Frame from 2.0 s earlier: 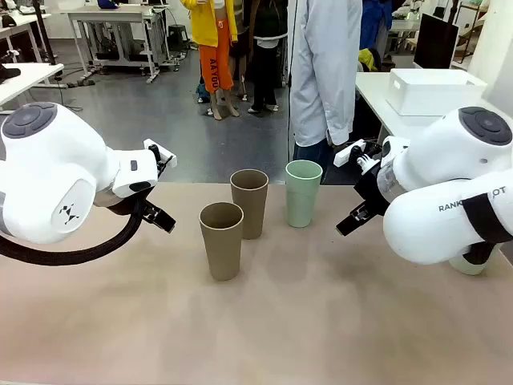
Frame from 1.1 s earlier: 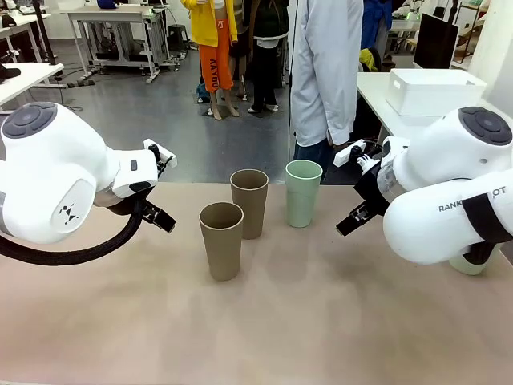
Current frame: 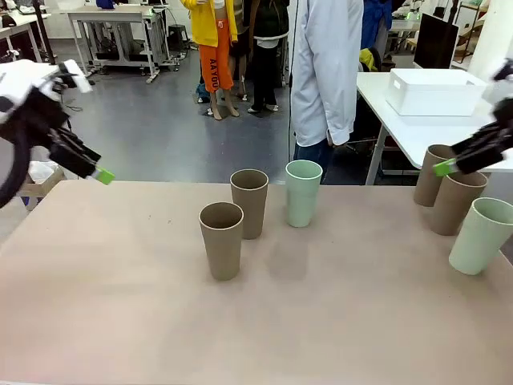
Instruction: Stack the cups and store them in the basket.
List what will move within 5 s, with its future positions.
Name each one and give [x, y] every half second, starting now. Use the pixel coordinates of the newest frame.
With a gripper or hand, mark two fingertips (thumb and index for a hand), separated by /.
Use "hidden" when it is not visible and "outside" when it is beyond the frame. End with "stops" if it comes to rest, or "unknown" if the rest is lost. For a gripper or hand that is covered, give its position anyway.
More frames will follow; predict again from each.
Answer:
hand on the left: [335, 144]/[331, 146] [335, 144]/[331, 146] [335, 144]/[331, 146] [335, 144]/[331, 146] [335, 144]/[331, 146] [336, 144]/[332, 146] [335, 144]/[331, 146] [333, 144]/[329, 145] [321, 142]/[316, 145] [283, 148]/[277, 152] [236, 164]/[232, 168]
robot's left gripper: [117, 182]/[104, 162] [101, 183]/[97, 161] [103, 171]/[101, 153] [94, 161]/[101, 143] [78, 176]/[88, 152] [56, 173]/[66, 147] stops
robot's right gripper: [444, 154]/[425, 171] [459, 151]/[446, 169] [469, 136]/[457, 152] [509, 119]/[510, 133] outside outside stops

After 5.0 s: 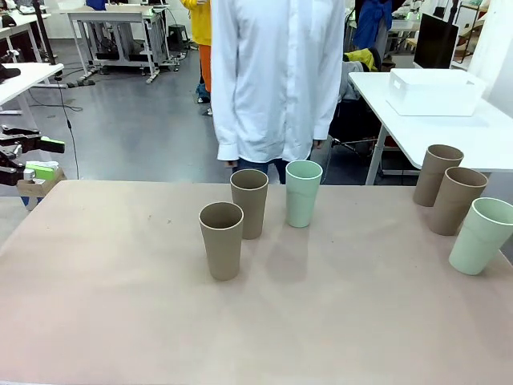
hand on the left: [236, 164]/[232, 168] [207, 169]/[201, 173] [212, 168]/[207, 172] [206, 171]/[200, 175] [216, 180]/[210, 184] [207, 175]/[202, 179] [213, 173]/[208, 176] stops
hand on the right: [314, 146]/[317, 149] [301, 153]/[305, 156] [298, 160]/[303, 164] [301, 156]/[304, 160] [308, 164]/[312, 168] [300, 165]/[304, 169] stops
robot's left gripper: [54, 174]/[65, 148] [54, 174]/[65, 148] [54, 174]/[65, 148] [54, 174]/[65, 148] [54, 174]/[65, 148] [54, 174]/[65, 148] [56, 175]/[67, 149] [89, 195]/[103, 168] [112, 201]/[124, 175] [109, 199]/[122, 173] [136, 220]/[146, 193]

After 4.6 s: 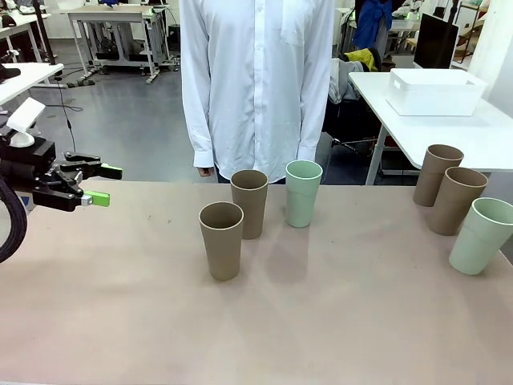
robot's left gripper: [110, 200]/[122, 174] [144, 226]/[153, 199] [172, 243]/[177, 214] [173, 245]/[178, 216] [185, 251]/[189, 222] [191, 240]/[195, 212] [198, 240]/[203, 212] [197, 246]/[205, 218] [199, 252]/[207, 224] [206, 257]/[214, 229] [212, 262]/[221, 234]
robot's right gripper: outside outside [501, 219]/outside [502, 220]/outside [502, 222]/outside [497, 222]/[511, 245] [494, 223]/[509, 245] [494, 224]/[509, 246] [491, 223]/[507, 246] [484, 225]/[503, 247] [484, 228]/[505, 252]

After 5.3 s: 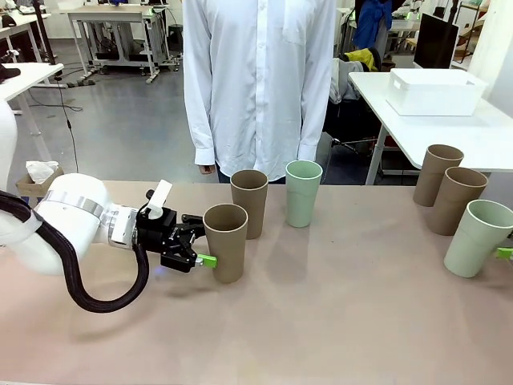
brown cup: [226, 243] [226, 243] [226, 243] [226, 243] [227, 242] [228, 241] [228, 241] [228, 241] [216, 235] [179, 221] [150, 209]
green cup: [477, 238] [476, 239] [475, 239] [475, 239] [475, 240] [475, 241] [475, 240] [475, 240] [479, 225] [440, 219] [424, 218]
robot's left gripper: [217, 262]/[226, 235] [224, 262]/[232, 236] [231, 267]/[239, 240] [232, 265]/[241, 238] [233, 265]/[241, 238] [237, 262]/[243, 239] [240, 258]/[246, 240] [237, 261]/[244, 238] [226, 256]/[233, 232] [194, 244]/[200, 217] [159, 230]/[166, 204]
robot's right gripper: [476, 228]/[498, 252] [466, 228]/[486, 252] [463, 228]/[483, 252] [457, 230]/[478, 254] [454, 234]/[474, 257] [452, 237]/[468, 256] [452, 241]/[460, 251] [451, 236]/[468, 257] [454, 221]/[472, 243] [415, 215]/[426, 240] [396, 217]/[405, 240]

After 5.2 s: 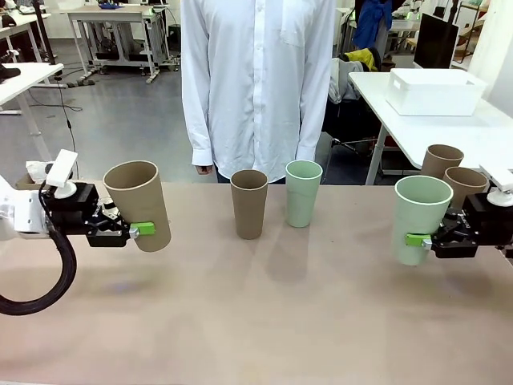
brown cup: [249, 204] [249, 204] [249, 204] [249, 204] [249, 204] [249, 204] [249, 204] [248, 201] [223, 185] [183, 163] [143, 140]
green cup: [302, 193] [302, 193] [302, 193] [302, 193] [302, 193] [302, 193] [302, 193] [306, 184] [331, 177] [369, 175] [406, 172]
hand on the left: [212, 170]/[206, 174] [211, 170]/[206, 174] [211, 171]/[205, 175] [211, 171]/[206, 175] [213, 169]/[207, 173] [215, 163]/[208, 169] [245, 142]/[230, 150] [258, 159]/[249, 173] [237, 154]/[223, 162] [202, 135]/[169, 133] [168, 117]/[115, 103]
hand on the right: [297, 164]/[302, 168] [297, 164]/[302, 168] [297, 164]/[301, 168] [297, 164]/[302, 168] [300, 158]/[305, 162] [304, 149]/[310, 154] [290, 141]/[302, 147] [294, 150]/[305, 164] [319, 144]/[341, 155] [350, 144]/[386, 144] [381, 143]/[430, 134]
robot's left gripper: [156, 228]/[162, 202] [156, 227]/[162, 200] [160, 216]/[164, 192] stops

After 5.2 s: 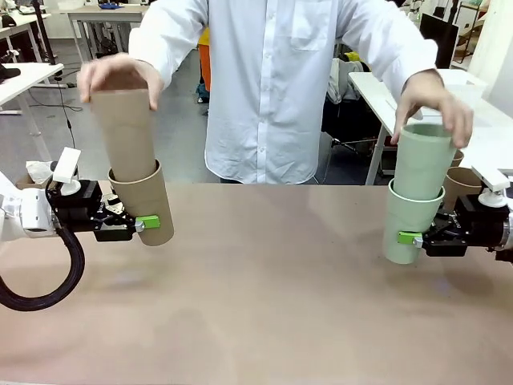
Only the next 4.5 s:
brown cup: [127, 131] [131, 152] [135, 174] [135, 178] stops
green cup: [422, 172] [419, 184] [417, 196] stops
brown cup: [457, 201] [457, 201] [457, 201] [457, 201] [443, 166] [356, 85] [134, 54] [123, 109] [126, 144] [128, 156]
brown cup: [437, 175] [437, 175] [437, 175] [437, 175] [451, 140] [462, 73] [439, 64] [432, 119] [425, 161] [422, 177]
hand on the left: [154, 109]/[93, 91] [276, 119]/[251, 102] [397, 129]/[410, 113] [453, 169]/[473, 147] [449, 151]/[474, 133] [342, 63]/[368, 52] outside [150, 95]/[90, 87] [164, 81]/[125, 81] [199, 134]/[186, 139]
hand on the right: [394, 143]/[448, 129] [408, 135]/[456, 129] [422, 128]/[464, 129] [423, 147]/[452, 149] [436, 117]/[469, 120] [444, 41]/[491, 43] [414, 31]/[481, 32] [402, 87]/[472, 80] [390, 96]/[427, 96] [332, 151]/[341, 156]

